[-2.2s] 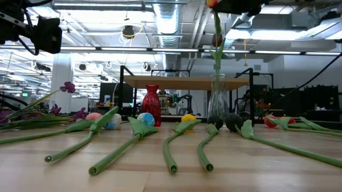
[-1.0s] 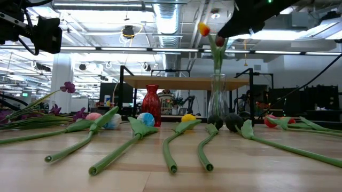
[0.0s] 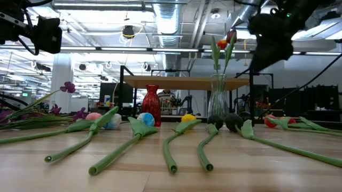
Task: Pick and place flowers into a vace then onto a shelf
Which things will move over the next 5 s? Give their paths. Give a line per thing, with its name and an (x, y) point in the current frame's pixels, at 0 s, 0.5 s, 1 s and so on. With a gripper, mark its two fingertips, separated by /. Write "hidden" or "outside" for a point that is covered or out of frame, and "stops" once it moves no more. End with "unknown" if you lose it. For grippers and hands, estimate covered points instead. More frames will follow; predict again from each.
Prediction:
robot's right gripper: (252, 69)/(255, 73) (276, 82)/(281, 82) (282, 103)/(289, 104) (274, 105)/(281, 106) (276, 118)/(283, 118) (279, 131)/(287, 129) (278, 130)/(285, 129) (280, 130)/(282, 130) stops

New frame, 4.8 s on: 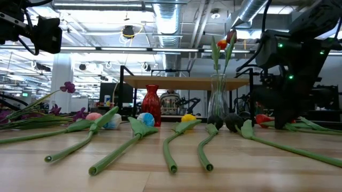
red tulip: (297, 128) (295, 127) (295, 125) (295, 111) (287, 91) (275, 66) (258, 51) (230, 41) (212, 19) (215, 4) (233, 6)
robot's right gripper: (281, 131)/(282, 131) (278, 129)/(279, 129) (279, 126)/(279, 126) (277, 114)/(278, 114) (277, 96)/(278, 96) (253, 71)/(253, 71) (208, 43)/(209, 43) (186, 22)/(187, 23) outside outside outside

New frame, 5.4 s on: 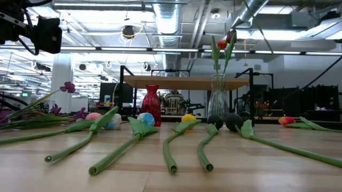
red tulip: (248, 9) (246, 15) (241, 18) (231, 26) (226, 29) (223, 33) (222, 35) (221, 40) (219, 45) (218, 51) (217, 58)
robot's right gripper: outside outside outside outside outside outside outside (220, 4)/(220, 5) (216, 13)/(217, 14) (213, 24)/(215, 25) (213, 35)/(214, 36)

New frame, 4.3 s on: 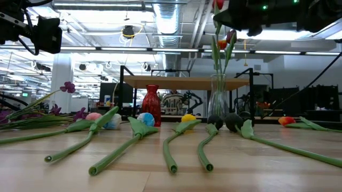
red tulip: (218, 48) (217, 56) (217, 59) (217, 61) (217, 63) (217, 64) (218, 63) (219, 63) (217, 63) (213, 64) (213, 64)
robot's right gripper: (214, 19)/(216, 20) (213, 32)/(214, 33) (213, 35)/(214, 36) (213, 39)/(214, 40) (213, 40)/(214, 40) (211, 40)/(215, 42) (212, 42)/(215, 42) (222, 42)/(224, 41) (235, 52)/(237, 51) (259, 67)/(260, 66) (283, 77)/(287, 77)

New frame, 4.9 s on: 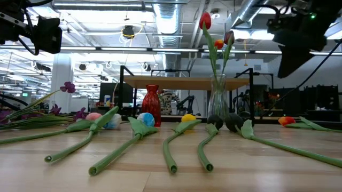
robot's right gripper: (281, 77)/(284, 76) (294, 91)/(300, 89) (297, 103)/(303, 102) (298, 106)/(305, 105) (301, 111)/(308, 110) (305, 115)/(312, 114) (301, 117)/(308, 116) (314, 125)/(321, 123) (316, 132)/(323, 130) (315, 131)/(315, 131) (315, 132)/(315, 132)

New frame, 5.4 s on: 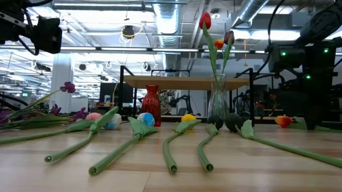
orange-red tulip: (309, 126) (294, 124) (299, 122) (277, 90) (256, 59) (233, 38) (236, 21) (234, 18) (229, 24) (225, 27) (224, 30)
robot's right gripper: (314, 131)/(314, 131) (287, 124)/(287, 125) (303, 122)/(303, 122) (277, 94)/(277, 94) (229, 32)/(229, 32) outside outside outside outside (228, 0)/(228, 0) (227, 2)/(227, 3)

